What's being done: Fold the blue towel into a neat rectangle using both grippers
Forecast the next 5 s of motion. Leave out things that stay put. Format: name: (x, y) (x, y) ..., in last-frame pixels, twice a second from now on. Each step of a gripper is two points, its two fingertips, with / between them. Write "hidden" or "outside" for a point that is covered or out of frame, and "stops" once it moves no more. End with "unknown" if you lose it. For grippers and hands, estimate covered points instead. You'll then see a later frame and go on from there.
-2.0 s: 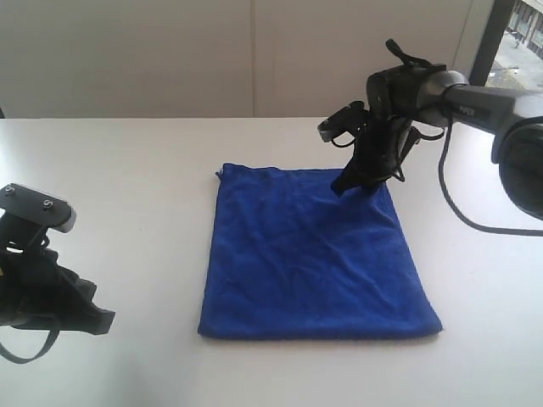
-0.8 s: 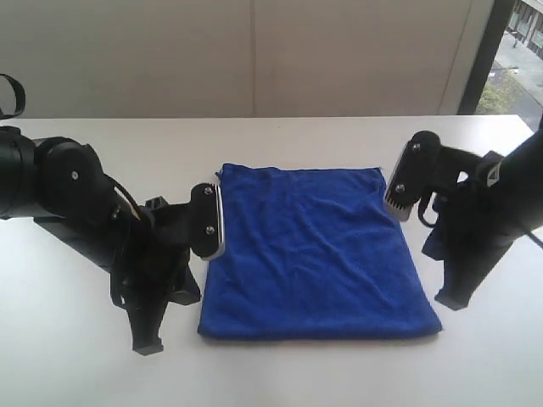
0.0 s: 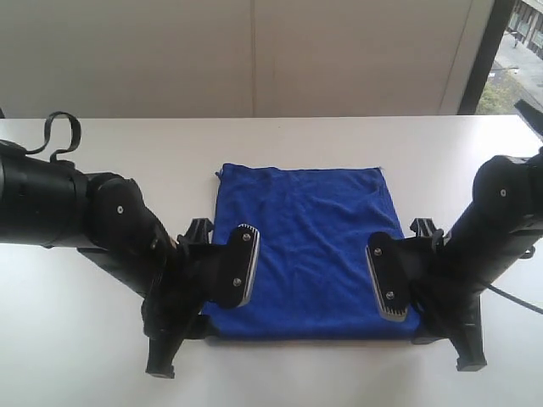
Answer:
blue towel: (311, 256) (311, 256) (311, 256) (308, 260) (303, 269) (289, 300) (287, 298) (287, 279) (287, 273) (283, 264) (280, 258)
robot's left gripper: (226, 301)/(220, 345) (226, 309)/(221, 352) (227, 317)/(224, 344) (226, 327)/(224, 343) (219, 352)/(218, 358) outside (179, 386)/(178, 393) (186, 316)/(186, 322) (208, 265)/(209, 271) (200, 225)/(201, 230) (203, 221)/(203, 226)
robot's right gripper: (417, 344)/(404, 301) (426, 349)/(410, 306) (426, 351)/(414, 316) (418, 335)/(416, 327) (421, 331)/(421, 330) (428, 384)/(428, 382) (416, 354)/(415, 352) (393, 272)/(393, 271) (380, 256)/(380, 255) (381, 243)/(381, 242) (373, 223)/(374, 222)

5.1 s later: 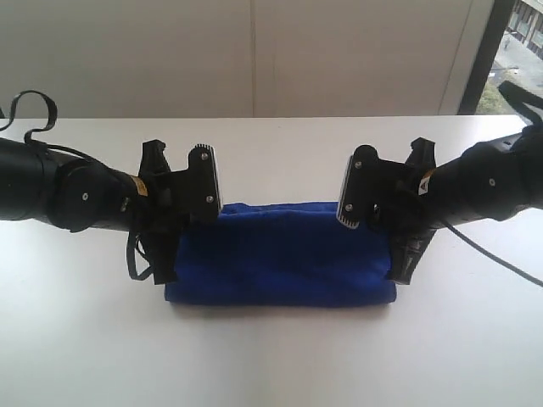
blue towel: (280, 257) (277, 250) (273, 248) (271, 246) (271, 237) (270, 234) (269, 230) stops
robot's left gripper: (202, 215)/(203, 220) (201, 209)/(202, 214) (200, 217)/(201, 222) (202, 210)/(203, 214) (203, 191)/(204, 195) (210, 183)/(212, 187) (201, 185)/(202, 189) (205, 189)/(206, 192) (195, 162)/(211, 203) (186, 143)/(206, 186) (226, 175)/(227, 178)
robot's right gripper: (374, 222)/(374, 221) (357, 209)/(358, 208) (357, 222)/(357, 221) (356, 220)/(356, 219) (353, 196)/(353, 195) (352, 191)/(352, 190) (360, 200)/(360, 199) (357, 208)/(357, 207) (347, 216)/(365, 179) (354, 193)/(374, 154) (381, 178)/(381, 178)

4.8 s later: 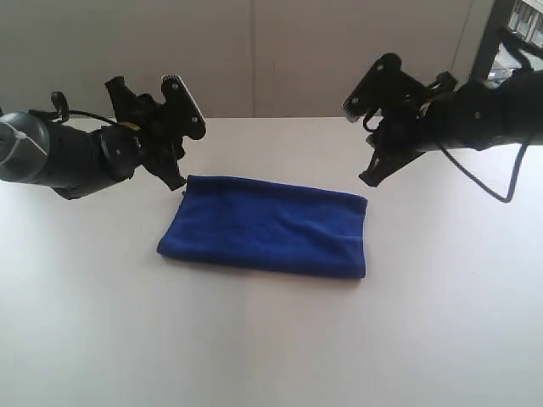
blue towel: (267, 228) (267, 228) (267, 228) (267, 229) (267, 231) (266, 246) (266, 263) (266, 262) stops
robot's left gripper: (167, 109)/(191, 142) (223, 221)/(224, 224) (211, 253)/(211, 255) (209, 226)/(210, 228) (163, 219)/(164, 221) (163, 219)/(164, 221) (172, 223)/(173, 225) (210, 228)/(212, 230) (208, 224)/(210, 226) (209, 225)/(210, 227) (208, 177)/(210, 179)
robot's right gripper: (368, 147)/(382, 130) (314, 220)/(314, 220) (317, 269)/(317, 269) (296, 227)/(297, 227) (243, 252)/(243, 252) (251, 279)/(251, 279) (251, 283)/(251, 283) (337, 222)/(337, 222) (334, 215)/(334, 215) (355, 219)/(355, 219) (338, 170)/(338, 170)

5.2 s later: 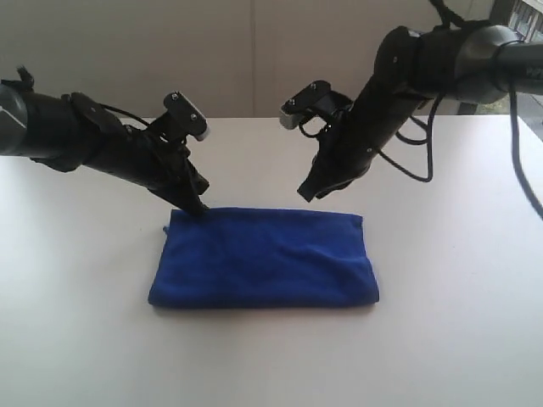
blue towel: (264, 259) (264, 259) (264, 259) (264, 259) (264, 259) (264, 259) (266, 259) (268, 259) (271, 259) (280, 260) (263, 259)
robot's left gripper: (208, 188)/(210, 190) (206, 198)/(207, 200) (216, 201)/(217, 203) (187, 210)/(188, 212) (182, 217)/(183, 218) (184, 181)/(186, 182) (262, 221)/(264, 223) (270, 252)/(271, 254) (270, 252)/(271, 254) (270, 252)/(271, 254) (254, 262)/(255, 264)
robot's right gripper: (313, 195)/(313, 195) (305, 252)/(305, 252) (304, 254)/(304, 254) (304, 254)/(304, 254) (304, 254)/(304, 254) (306, 219)/(306, 219) (329, 264)/(329, 264) (355, 283)/(355, 283) (344, 264)/(344, 264) (367, 234)/(367, 234) (334, 248)/(334, 247)

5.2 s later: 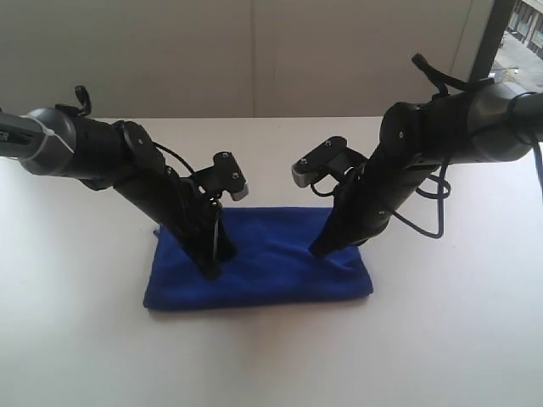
blue towel: (256, 259) (243, 257) (238, 256) stops
robot's left gripper: (231, 261)/(232, 263) (217, 253)/(218, 255) (204, 160)/(206, 162) (75, 97)/(79, 98) outside outside outside outside outside outside outside
robot's right gripper: (333, 245)/(333, 245) (331, 238)/(331, 238) (328, 193)/(328, 192) (389, 102)/(389, 102) (514, 109)/(514, 109) (462, 269)/(462, 269) stops

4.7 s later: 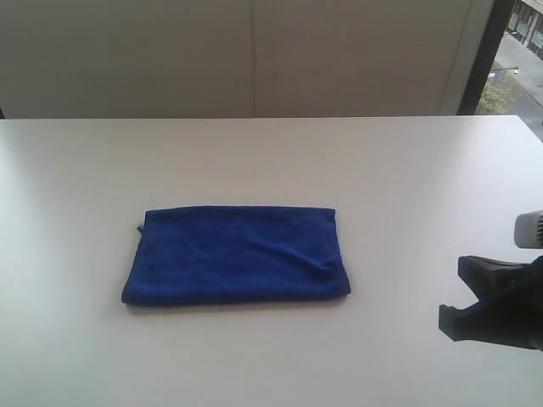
robot's right gripper: (461, 268)/(461, 268) (461, 268)/(461, 268) (461, 268)/(461, 268) (476, 259)/(476, 259) outside outside outside outside outside outside outside

